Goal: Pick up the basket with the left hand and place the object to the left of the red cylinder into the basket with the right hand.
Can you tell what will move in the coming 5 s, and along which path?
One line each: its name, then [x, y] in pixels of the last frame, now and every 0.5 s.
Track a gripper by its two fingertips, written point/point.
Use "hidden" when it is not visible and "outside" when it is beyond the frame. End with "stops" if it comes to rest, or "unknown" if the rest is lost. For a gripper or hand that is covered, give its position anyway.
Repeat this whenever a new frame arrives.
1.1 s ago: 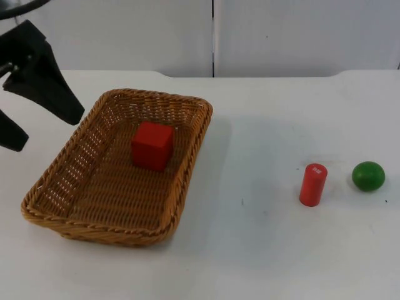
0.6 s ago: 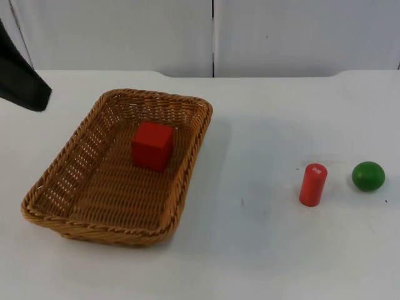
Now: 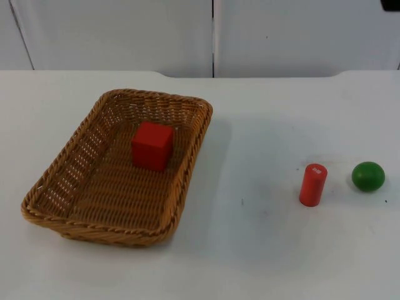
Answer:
right gripper: [384, 2]/[399, 22] [368, 35]/[399, 63] [364, 57]/[399, 88] outside outside outside outside outside outside outside outside

